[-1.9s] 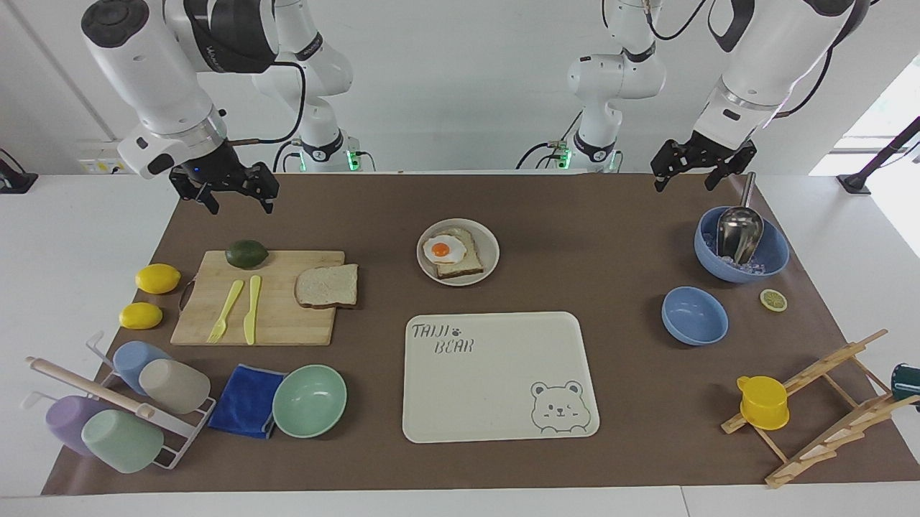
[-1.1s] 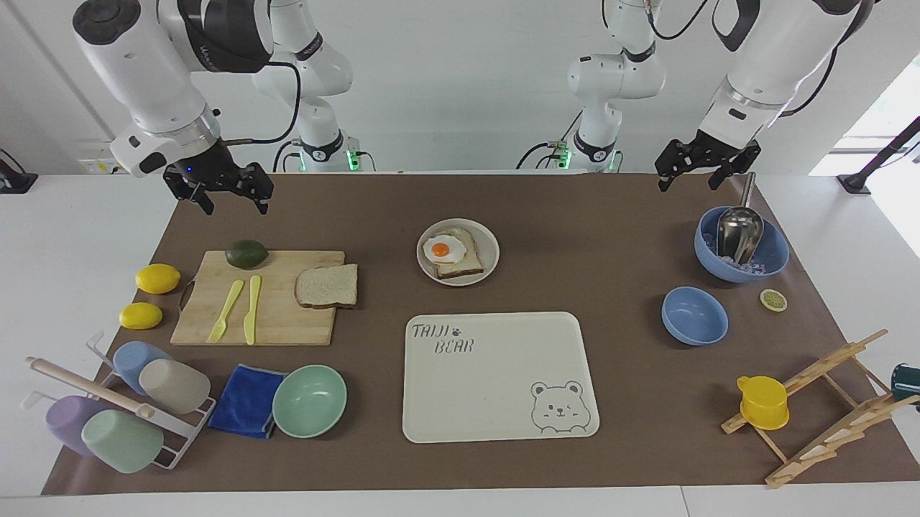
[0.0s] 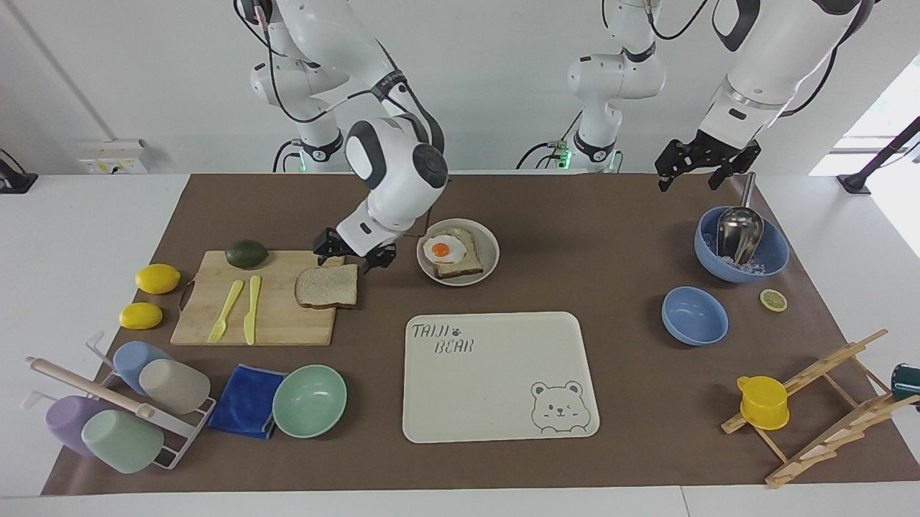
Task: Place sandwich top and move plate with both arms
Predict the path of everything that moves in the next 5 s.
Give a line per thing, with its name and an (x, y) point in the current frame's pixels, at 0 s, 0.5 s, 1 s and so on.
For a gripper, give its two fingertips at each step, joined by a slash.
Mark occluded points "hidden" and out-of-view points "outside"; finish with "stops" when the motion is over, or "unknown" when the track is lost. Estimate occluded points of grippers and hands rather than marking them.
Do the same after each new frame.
plain bread slice: (326, 286) (326, 286) (326, 286) (326, 286) (326, 284) (326, 279) (371, 244) (410, 239) (442, 239) (446, 240) (459, 243)
robot's right gripper: (326, 264)/(365, 273) (341, 282)/(376, 293) (333, 280)/(367, 292) (333, 279)/(360, 288) (338, 280)/(352, 285) (338, 274)/(343, 276) (384, 227)/(388, 228) (428, 226)/(432, 228) (449, 224)/(453, 225) (455, 227)/(460, 228) (460, 226)/(492, 228)

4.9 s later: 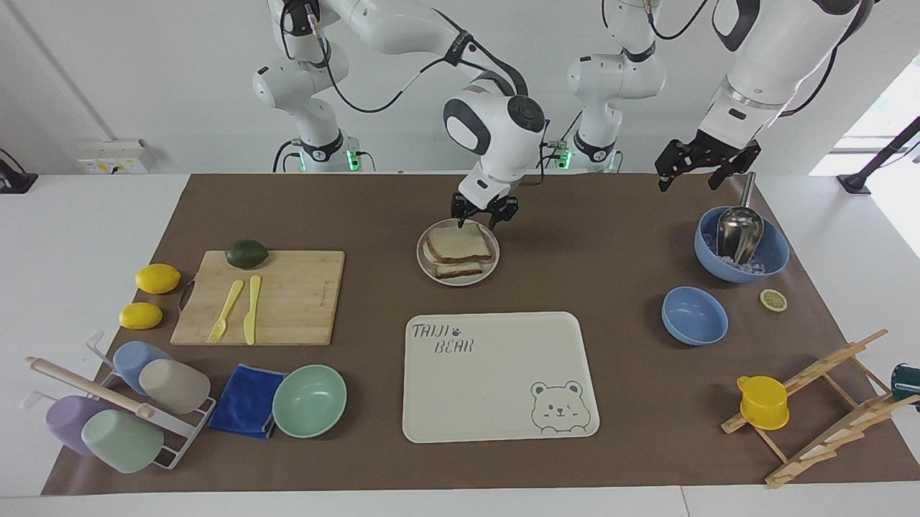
robot's left gripper: (666, 187)/(712, 185) (666, 187)/(712, 185) (665, 187)/(712, 185) (666, 185)/(712, 182) (660, 183)/(707, 181) (620, 203)/(662, 204) (533, 233)/(571, 235) (510, 247)/(546, 250) (497, 248)/(529, 251) (493, 248)/(522, 251) (493, 249)/(515, 251)
robot's right gripper: (461, 226)/(487, 228) (406, 219)/(450, 220) (285, 200)/(334, 206) (241, 198)/(290, 202) (213, 199)/(262, 202) (203, 203)/(254, 204) (200, 206)/(252, 205) (203, 204)/(255, 202) stops

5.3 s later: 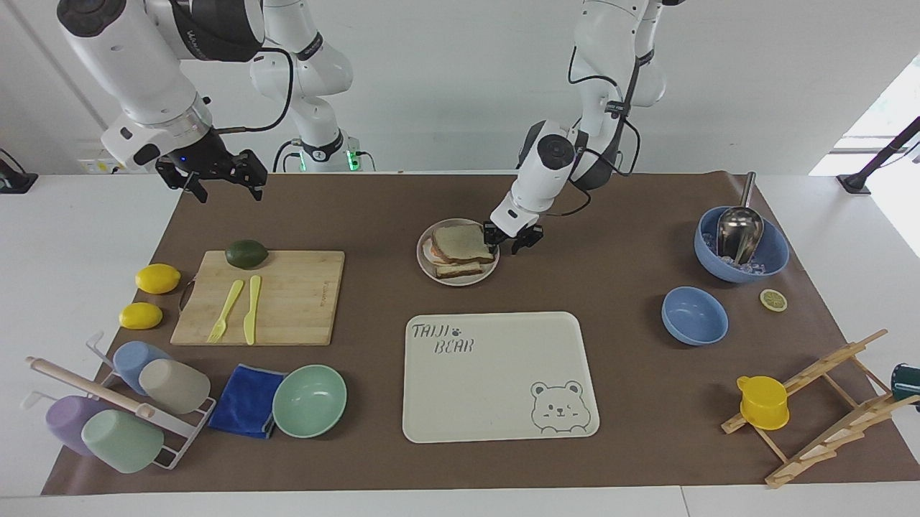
plain bread slice: (463, 243) (463, 243) (463, 244) (467, 247) (482, 258) (496, 302) (502, 345) (499, 349) stops
round white plate: (457, 251) (457, 251) (457, 253) (462, 256) (478, 267) (492, 311) (497, 354) stops
bread slice with fried egg: (456, 253) (456, 253) (456, 254) (460, 259) (475, 273) (490, 318) (495, 361) stops
robot's left gripper: (490, 250)/(511, 251) (492, 250)/(500, 251) (494, 250)/(495, 250) (497, 248)/(498, 248) (522, 258)/(523, 258) (542, 312)/(542, 312) (541, 345)/(542, 345) (539, 347)/(542, 347) (556, 351)/(587, 347) (656, 294)/(696, 285) (684, 215)/(725, 205)

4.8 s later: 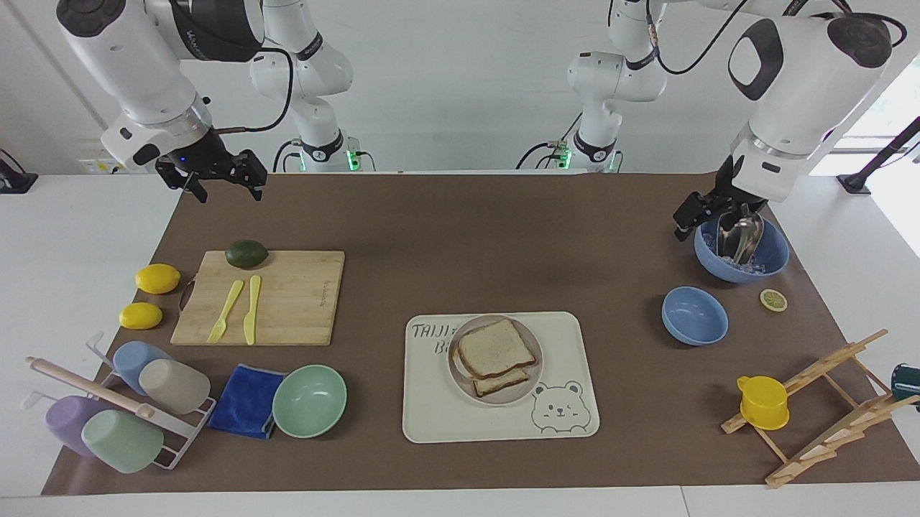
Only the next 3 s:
robot's left gripper: (682, 237)/(724, 227) (679, 187)/(722, 181) (678, 192)/(725, 191) (670, 190)/(718, 189) stops

